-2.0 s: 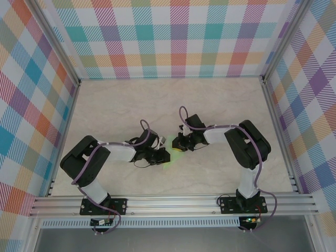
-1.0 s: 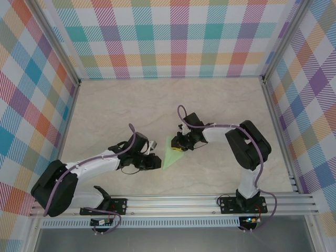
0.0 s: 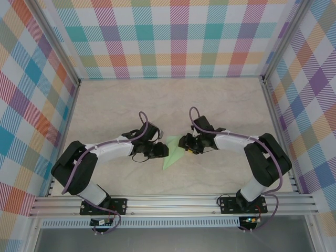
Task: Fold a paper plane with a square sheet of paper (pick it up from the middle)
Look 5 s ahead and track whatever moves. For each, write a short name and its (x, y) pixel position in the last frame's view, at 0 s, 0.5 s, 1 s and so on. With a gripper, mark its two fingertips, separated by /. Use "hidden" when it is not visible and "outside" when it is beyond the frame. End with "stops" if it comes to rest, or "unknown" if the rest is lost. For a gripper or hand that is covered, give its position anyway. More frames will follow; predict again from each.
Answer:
robot's right gripper: (180, 146)/(186, 149) (179, 145)/(186, 148) (178, 145)/(184, 149) (176, 147)/(182, 150) (179, 150)/(185, 153) (177, 152)/(182, 157) (174, 150)/(180, 155) (171, 148)/(178, 153) (169, 150)/(175, 155) (170, 145)/(176, 150) (171, 150)/(177, 154)

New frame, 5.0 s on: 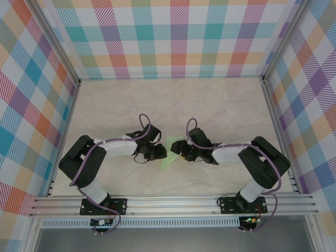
light green folded paper: (172, 151) (172, 151) (171, 150) (171, 148) (192, 145) (182, 157) (171, 156) stops
robot's left gripper: (161, 157)/(165, 156) (161, 157)/(165, 156) (161, 157)/(164, 156) (156, 155)/(160, 154) (138, 150)/(143, 149) (127, 149)/(133, 147) (127, 151)/(134, 149) (142, 157)/(148, 154) (150, 158)/(156, 156) stops
robot's right gripper: (171, 150)/(178, 154) (170, 152)/(176, 155) (168, 148)/(171, 150) (169, 148)/(170, 148) (190, 139)/(191, 138) (180, 154)/(182, 153) (161, 153)/(177, 151) (180, 156)/(189, 157) (177, 150)/(181, 151) (183, 149)/(187, 151) (172, 160)/(174, 160)

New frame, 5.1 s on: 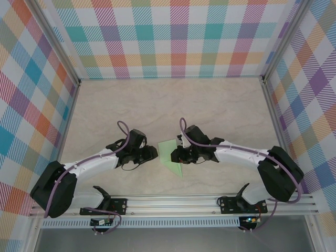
robot's left gripper: (150, 157)/(156, 155) (152, 157)/(158, 155) (155, 158)/(162, 155) (160, 159)/(167, 155) (163, 160)/(169, 156) (165, 158)/(170, 155) (167, 157)/(170, 155) (167, 156)/(167, 156) (168, 154)/(168, 154) stops
robot's right gripper: (171, 160)/(173, 160) (173, 160)/(175, 161) (177, 162)/(180, 163) (177, 162)/(179, 163) (177, 162)/(179, 163) (177, 162)/(179, 162) (177, 162)/(179, 162) (179, 158)/(184, 159) (184, 153)/(195, 155) (186, 156)/(202, 156) (184, 162)/(195, 160)

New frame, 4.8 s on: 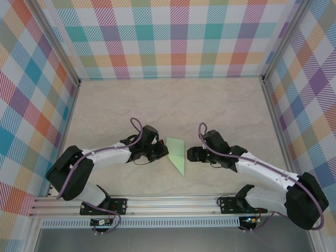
robot's left gripper: (168, 153)/(168, 153) (168, 153)/(168, 153) (168, 153)/(168, 153) (168, 153)/(168, 153) (168, 153)/(168, 153) (160, 152)/(166, 149) (159, 152)/(168, 146) (164, 153)/(174, 144) (169, 151)/(173, 148) (170, 151)/(170, 151) (171, 150)/(171, 150)
robot's right gripper: (189, 155)/(200, 154) (177, 171)/(186, 166) (174, 170)/(181, 164) (174, 169)/(180, 163) (176, 166)/(178, 165) (178, 167)/(179, 166) (179, 166)/(181, 165) stops

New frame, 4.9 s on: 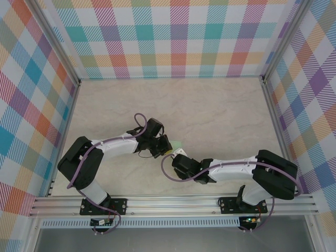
robot's left gripper: (171, 150)/(171, 150) (171, 150)/(171, 150) (157, 148)/(166, 142) (154, 153)/(161, 149) (158, 153)/(167, 147) (164, 152)/(173, 145) (164, 153)/(168, 150) (165, 153)/(165, 152) (164, 153)/(166, 152) (155, 149)/(164, 144) (156, 154)/(161, 151)
robot's right gripper: (178, 168)/(183, 165) (180, 167)/(181, 166) (178, 167)/(179, 166) (174, 166)/(175, 166) (174, 168)/(175, 167) (174, 168)/(176, 167) (174, 168)/(177, 167) (173, 168)/(177, 166) (175, 168)/(176, 167) stops

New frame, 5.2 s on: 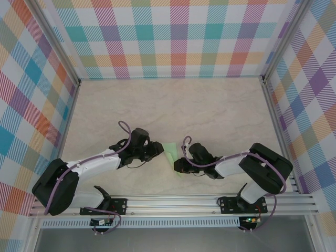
robot's left gripper: (158, 153)/(163, 150) (160, 150)/(170, 144) (163, 153)/(168, 150) (166, 151)/(166, 151) (166, 150)/(166, 150) (166, 150)/(166, 150) (156, 147)/(165, 142) (152, 153)/(160, 148) (159, 154)/(164, 149) (157, 153)/(166, 145) (157, 154)/(163, 150)

